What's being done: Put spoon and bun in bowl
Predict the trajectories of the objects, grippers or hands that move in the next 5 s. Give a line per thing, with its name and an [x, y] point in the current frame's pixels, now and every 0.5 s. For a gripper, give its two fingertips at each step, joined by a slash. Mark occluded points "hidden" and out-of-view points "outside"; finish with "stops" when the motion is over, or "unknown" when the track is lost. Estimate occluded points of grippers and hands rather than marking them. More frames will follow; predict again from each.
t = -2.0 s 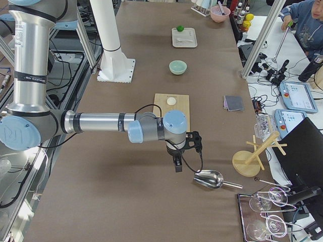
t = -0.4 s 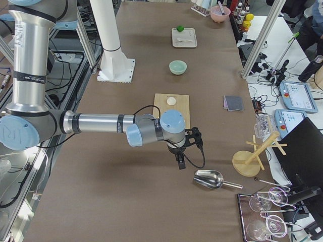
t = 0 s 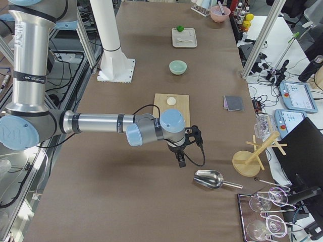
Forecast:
white spoon: [185, 40] [185, 40] [185, 40] [185, 40] [185, 40] [185, 40] [185, 40] [185, 40] [186, 44] [185, 55] [184, 59]
left gripper: [183, 167]/[182, 164] [181, 166]/[180, 163] [181, 156]/[180, 152] [181, 143]/[181, 140] [183, 126]/[182, 123] [182, 115]/[182, 112] [183, 112]/[182, 109] [182, 110]/[182, 107] [179, 108]/[179, 105] [176, 108]/[175, 105] [174, 107]/[173, 103]
right gripper: outside outside outside [184, 14]/[184, 12] [187, 31]/[187, 29] [186, 41]/[186, 39] [186, 42]/[186, 40] [187, 41]/[187, 39] [188, 45]/[188, 44] [187, 55]/[187, 53] [189, 57]/[189, 55]

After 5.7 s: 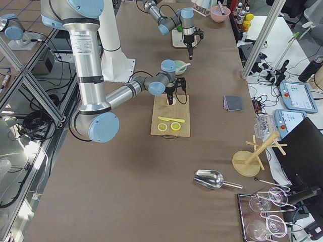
white bun: [172, 101] [172, 101] [172, 92] [172, 77] [173, 64] hidden hidden hidden hidden [174, 69] [174, 69]
left gripper: [171, 104]/[171, 100] [172, 104]/[172, 100] [173, 94]/[172, 90] [173, 78]/[172, 75] [173, 64]/[172, 62] [176, 77]/[175, 74] [179, 89]/[178, 87] [180, 107]/[180, 104] [181, 128]/[181, 125] [182, 143]/[181, 140] [181, 147]/[181, 144]
right gripper: [191, 60]/[191, 58] [193, 57]/[193, 55] [194, 48]/[194, 46] [194, 36]/[194, 34] [194, 25]/[194, 23] [194, 20]/[194, 18] [193, 15]/[193, 13] outside outside outside outside

